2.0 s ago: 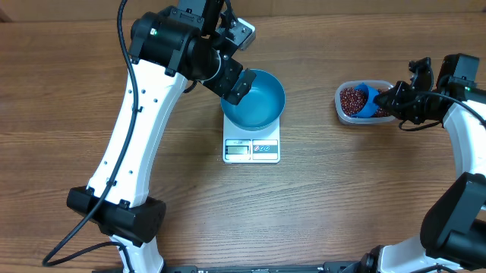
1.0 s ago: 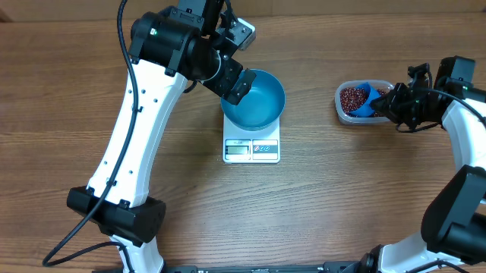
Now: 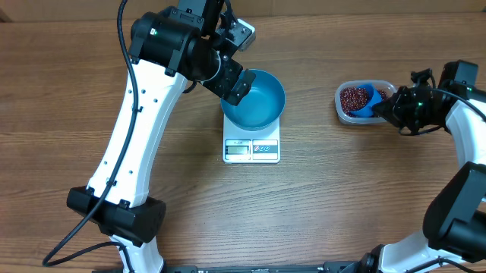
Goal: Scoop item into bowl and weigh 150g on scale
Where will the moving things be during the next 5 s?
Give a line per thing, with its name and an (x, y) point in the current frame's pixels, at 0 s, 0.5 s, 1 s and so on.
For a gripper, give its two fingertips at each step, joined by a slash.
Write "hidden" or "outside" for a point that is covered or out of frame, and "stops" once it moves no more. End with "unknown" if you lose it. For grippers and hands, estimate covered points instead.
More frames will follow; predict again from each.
blue measuring scoop: (368, 102) (369, 102) (369, 102) (369, 101) (369, 99) (368, 94) (365, 85) (362, 77) stops
robot's left gripper: (213, 68)/(248, 91) (213, 68)/(248, 91) (213, 68)/(248, 91) (213, 68)/(248, 91) (213, 68)/(248, 91) (213, 68)/(248, 90) (213, 68)/(248, 90) (213, 68)/(248, 90) (214, 66)/(249, 88) (228, 80)/(243, 92) (253, 100)/(253, 100)
robot's right gripper: (375, 110)/(375, 110) (377, 113)/(377, 113) (375, 111)/(375, 111) (378, 108)/(378, 108) (382, 108)/(382, 108) (381, 105)/(381, 105) (378, 98)/(378, 98) (378, 92)/(378, 92) stops

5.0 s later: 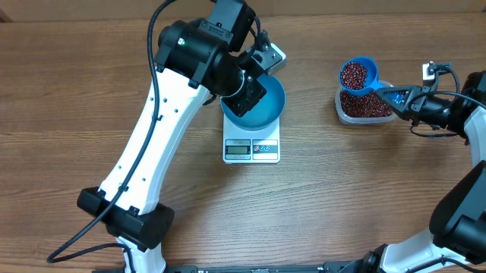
robot's left gripper: (253, 100)/(253, 100) (267, 119)/(267, 119) (282, 137)/(282, 138) (280, 141)/(280, 141) (264, 149)/(264, 149) (257, 136)/(257, 137) (253, 146)/(253, 146) (256, 144)/(256, 145) stops

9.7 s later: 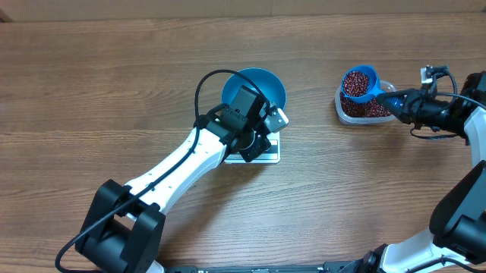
robot's left gripper: (259, 139)/(260, 139) (259, 144)/(259, 144) stops

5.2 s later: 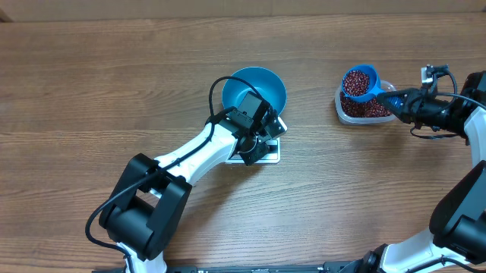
robot's left gripper: (257, 147)/(257, 147) (258, 147)/(258, 147) (257, 149)/(257, 149) (257, 148)/(258, 148) (257, 148)/(257, 148) (258, 149)/(258, 149) (262, 127)/(262, 127) (245, 97)/(245, 97) (244, 105)/(244, 105) (241, 114)/(241, 114) (239, 117)/(239, 117)

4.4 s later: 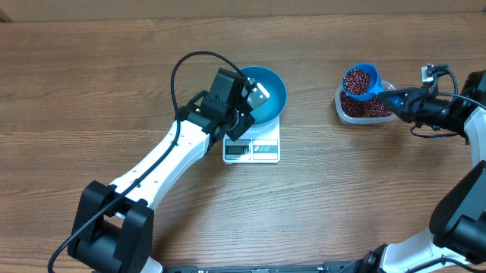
robot's left gripper: (241, 113)/(241, 113) (239, 117)/(240, 117) (239, 119)/(239, 119) (238, 121)/(238, 121) (242, 111)/(242, 112) (242, 104)/(242, 104) (218, 91)/(249, 125) (211, 139)/(239, 168) (210, 142)/(237, 171) (210, 141)/(238, 170) (212, 139)/(238, 170)

